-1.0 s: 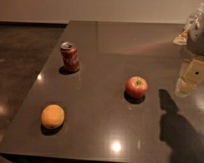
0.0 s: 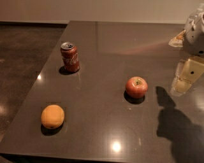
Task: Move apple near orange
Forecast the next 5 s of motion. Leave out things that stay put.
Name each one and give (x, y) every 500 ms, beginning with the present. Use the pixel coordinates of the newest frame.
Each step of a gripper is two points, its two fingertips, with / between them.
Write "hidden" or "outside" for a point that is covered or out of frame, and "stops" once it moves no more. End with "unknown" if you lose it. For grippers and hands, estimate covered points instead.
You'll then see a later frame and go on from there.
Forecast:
red apple: (136, 87) (136, 87) (136, 87) (136, 87) (136, 87) (136, 87) (136, 87) (134, 87) (128, 85) (111, 88) (97, 95)
robot gripper: (175, 93)/(170, 44) (166, 96)/(159, 49) (153, 103)/(147, 55) (144, 106)/(138, 60) (138, 107)/(133, 63) (136, 104)/(131, 68) (133, 101)/(130, 74) (130, 98)/(127, 77) (124, 96)/(120, 75) (108, 101)/(102, 77) (96, 109)/(88, 83)

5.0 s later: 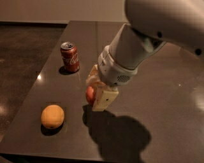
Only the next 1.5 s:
red apple: (97, 95) (90, 101) (86, 103) (83, 104)
robot gripper: (96, 109)/(88, 83) (89, 115)/(80, 89) (84, 118)/(76, 91) (82, 118)/(75, 93)

